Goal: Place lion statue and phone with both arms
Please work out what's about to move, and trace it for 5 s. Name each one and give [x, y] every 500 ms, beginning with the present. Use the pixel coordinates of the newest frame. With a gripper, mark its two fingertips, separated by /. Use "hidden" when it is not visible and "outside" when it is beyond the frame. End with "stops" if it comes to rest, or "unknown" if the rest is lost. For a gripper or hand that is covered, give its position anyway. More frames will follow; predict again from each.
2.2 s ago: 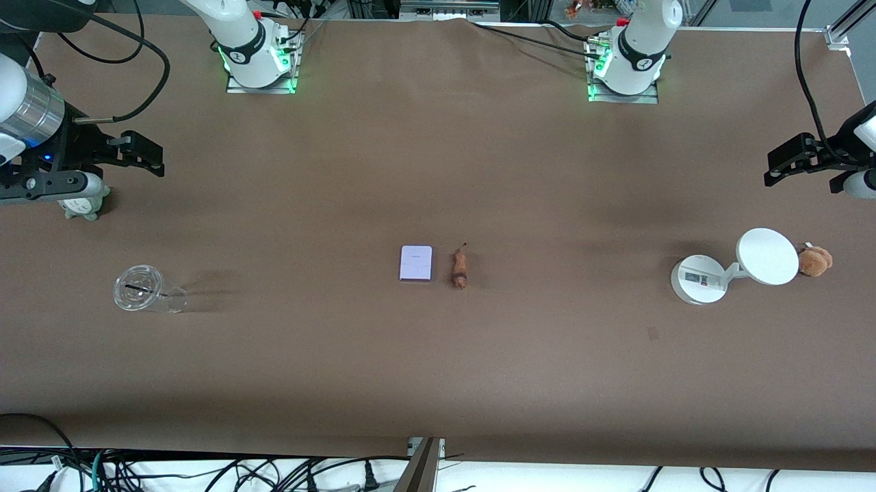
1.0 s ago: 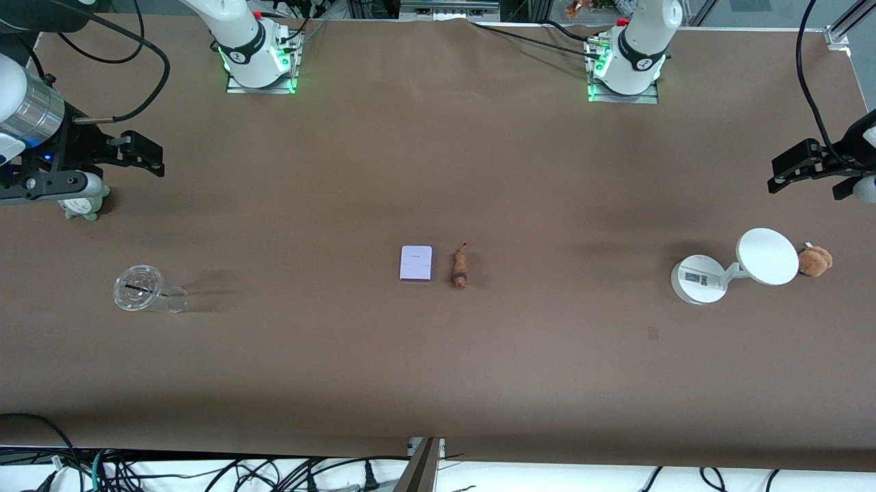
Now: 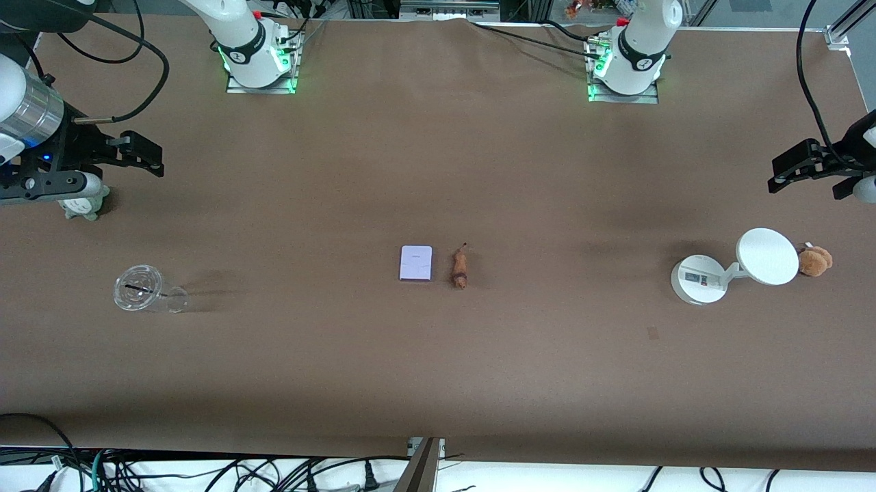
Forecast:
robot's left gripper: [771, 188]/[831, 193] [769, 184]/[835, 192] [753, 183]/[814, 193] [709, 211]/[758, 221] [701, 212]/[750, 215] [650, 209]/[698, 209] [538, 267]/[577, 258] [464, 273]/[499, 262] [439, 261]/[474, 254] [441, 266]/[476, 260] [448, 267]/[467, 264]
robot's right gripper: [104, 177]/[160, 172] [104, 177]/[160, 172] [104, 177]/[160, 172] [104, 177]/[160, 173] [105, 178]/[161, 174] [105, 178]/[161, 174] [105, 179]/[161, 174] [105, 179]/[161, 174] [108, 179]/[164, 174] [109, 179]/[164, 174] [128, 191]/[182, 185]

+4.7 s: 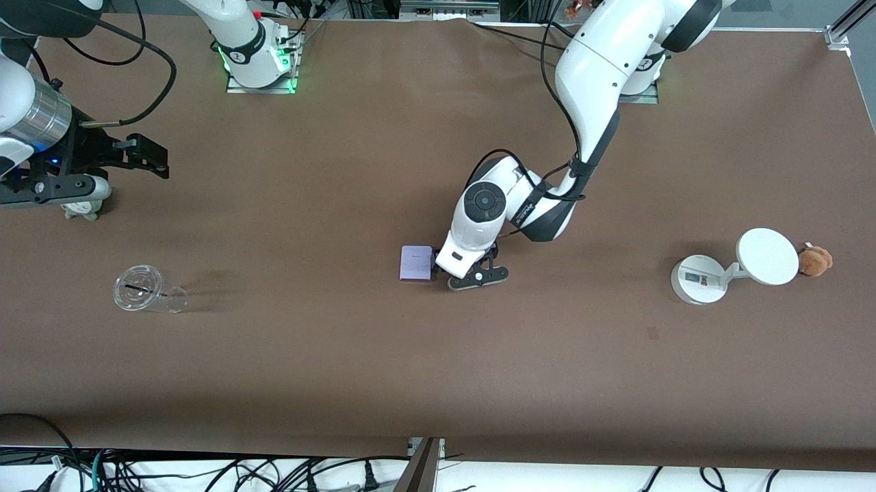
brown lion statue: hidden hidden hidden hidden [616, 246] [649, 265] [649, 272] [629, 274] [619, 275] stops
robot's left gripper: [442, 267]/[475, 261] [452, 267]/[464, 265] [471, 287]/[483, 286] [528, 268]/[543, 268] [599, 238]/[613, 237] [636, 259]/[649, 258] [636, 267]/[648, 266] [619, 271]/[631, 270] [608, 273]/[620, 272] stops
robot's right gripper: [110, 179]/[165, 174] [142, 198]/[195, 191] [175, 207]/[225, 198] [224, 229]/[270, 222] [326, 249]/[367, 248] [374, 253]/[411, 258] [390, 258]/[426, 261] [394, 257]/[429, 260] [397, 258]/[432, 260] stops

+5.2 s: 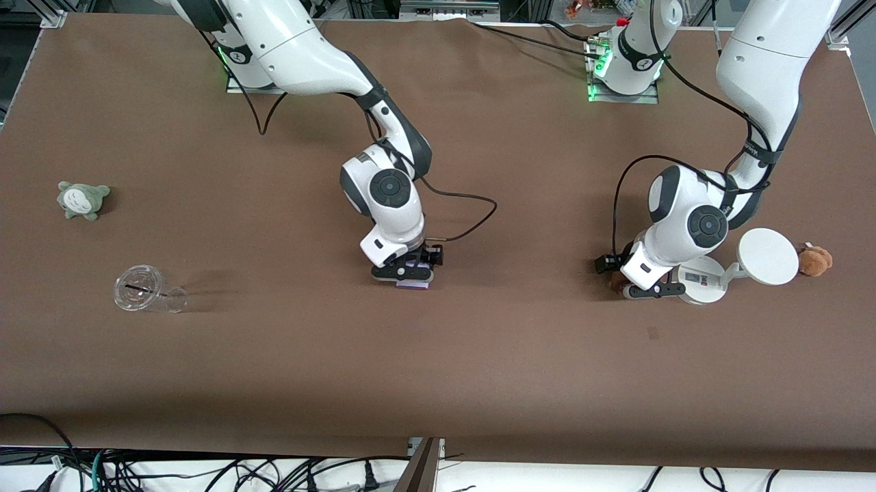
lavender folded phone: [413, 271] [358, 291] [270, 303] [239, 295] [228, 296] stops
robot's left gripper: [599, 270]/[627, 269] [605, 263]/[641, 262] [657, 200]/[704, 197] [732, 143]/[789, 136] [742, 148]/[795, 145] [797, 156]/[853, 152] [779, 160]/[834, 156] [754, 155]/[810, 156] [771, 152]/[826, 149] [765, 152]/[820, 148] [762, 164]/[815, 159]
robot's right gripper: [399, 266]/[429, 267] [339, 284]/[371, 286] [250, 294]/[284, 296] [219, 286]/[252, 287] [206, 289]/[238, 290] [209, 293]/[241, 294] [209, 295]/[242, 295] [196, 294]/[237, 293] [145, 259]/[195, 255] [99, 198]/[154, 194] [85, 167]/[141, 162]

